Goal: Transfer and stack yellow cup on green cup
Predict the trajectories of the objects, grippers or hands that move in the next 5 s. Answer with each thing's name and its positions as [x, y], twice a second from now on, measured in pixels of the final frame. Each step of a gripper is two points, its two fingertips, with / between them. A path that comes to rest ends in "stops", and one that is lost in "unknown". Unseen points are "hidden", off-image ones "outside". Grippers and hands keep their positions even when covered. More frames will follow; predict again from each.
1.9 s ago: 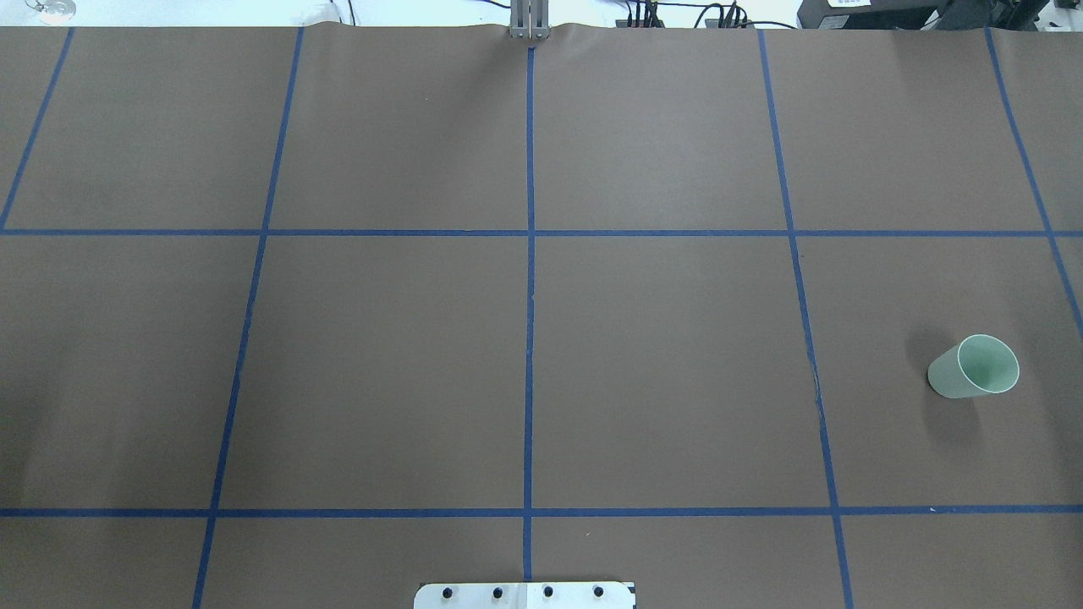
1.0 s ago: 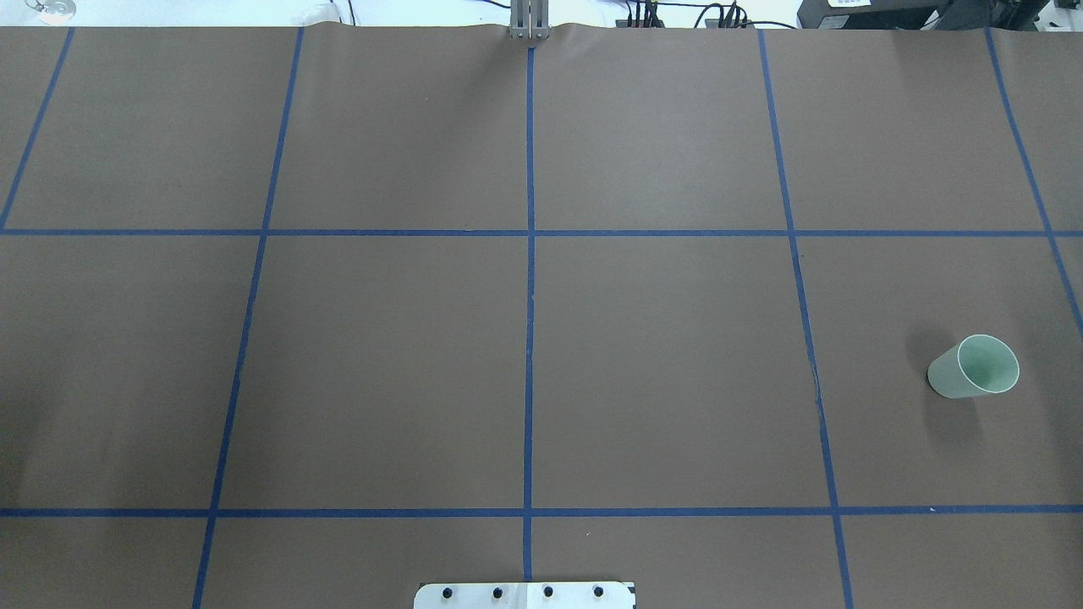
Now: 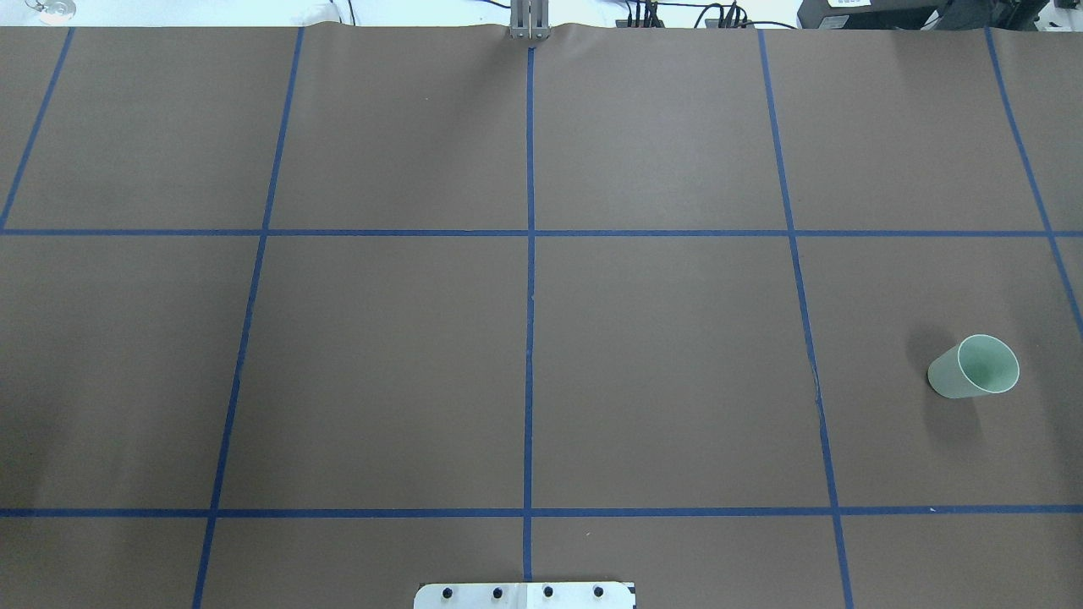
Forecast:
yellow cup: hidden hidden hidden hidden hidden hidden hidden [284, 85] [383, 154] [448, 217] [492, 256]
robot's left gripper: outside outside outside outside outside outside [0, 12]/[58, 17] [294, 74]/[339, 97] [450, 169]/[477, 216] [505, 233]/[517, 288] [504, 237]/[517, 290]
robot's right gripper: outside outside outside outside outside outside outside outside outside [1056, 145]/outside [863, 99]/[914, 109]

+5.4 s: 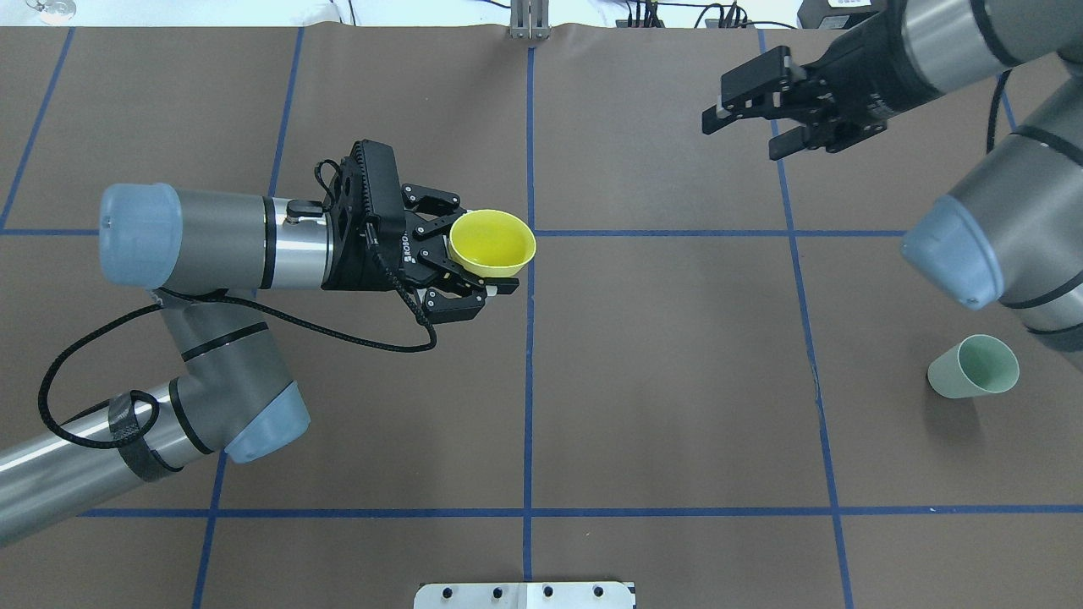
robot's right gripper: [705, 126]/[767, 150] [592, 188]/[663, 209] [536, 240]/[612, 254] [512, 255]/[589, 267] [497, 263]/[575, 274] [495, 268]/[568, 276] [496, 265]/[569, 271] [496, 262]/[568, 268] [498, 262]/[566, 268] [494, 264]/[551, 267] [496, 274]/[524, 275]

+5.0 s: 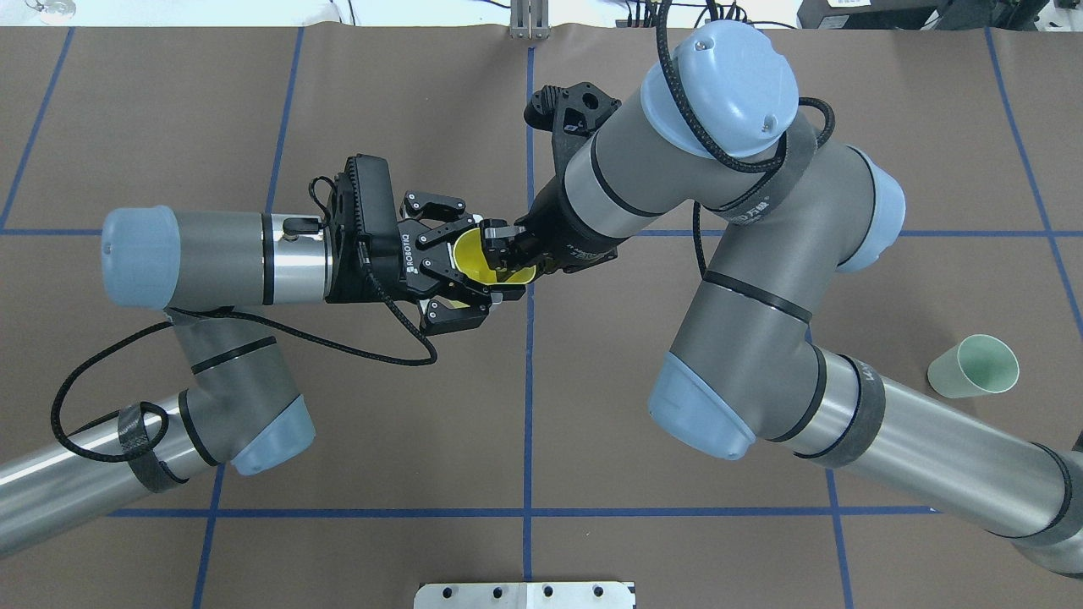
yellow cup: [494, 266] [491, 265] [491, 262] [497, 254] [561, 221] [642, 164] [748, 148] [844, 175] [943, 229] [1001, 278] [1019, 300]
robot's left gripper: [511, 235]/[524, 289] [510, 236]/[523, 290] [507, 232]/[522, 294] [502, 225]/[520, 300] [500, 223]/[519, 297] [463, 210]/[488, 273] [278, 149]/[315, 190] [69, 103]/[114, 149] outside outside outside
robot's right gripper: [496, 274]/[525, 275] [497, 269]/[520, 270] [510, 262]/[522, 262] [523, 254]/[526, 254] [586, 223]/[589, 224] [671, 169]/[674, 170] [780, 133]/[783, 133] [865, 176]/[868, 176] [967, 225]/[970, 224] [1033, 281]/[1035, 281] [1039, 297]/[1041, 296]

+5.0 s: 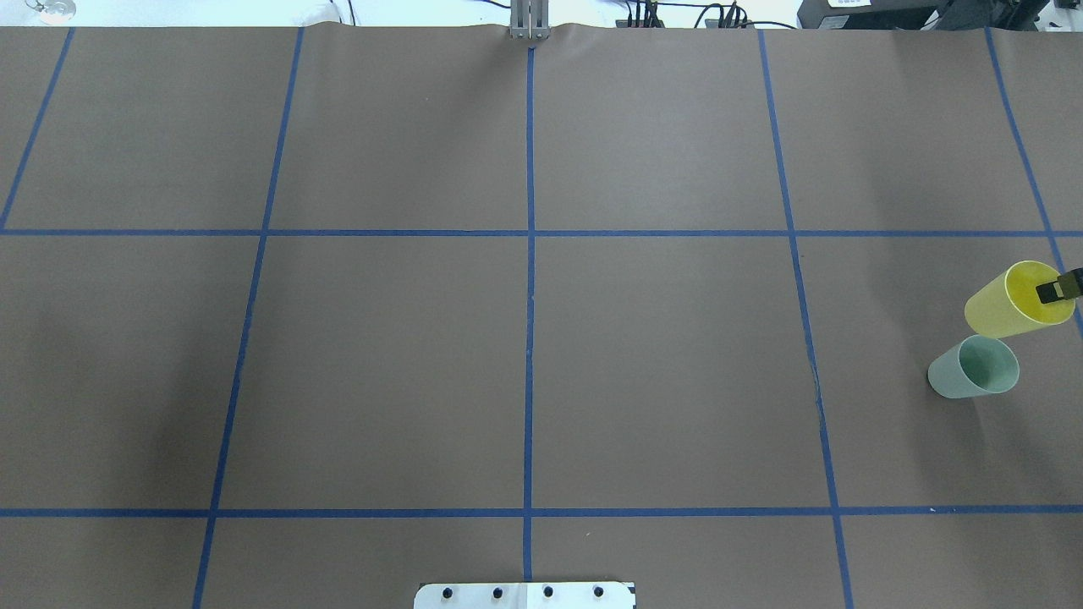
yellow cup: [1019, 299] [1026, 317] [1019, 333] [1014, 344] [1007, 353] [987, 362] stops
robot's right gripper: [1038, 296]/[1041, 296] [1047, 316]/[1050, 316] [1037, 331]/[1040, 331] [1036, 340]/[1038, 340] [1029, 347]/[1033, 346] [1008, 336]/[1055, 328] outside outside outside outside outside

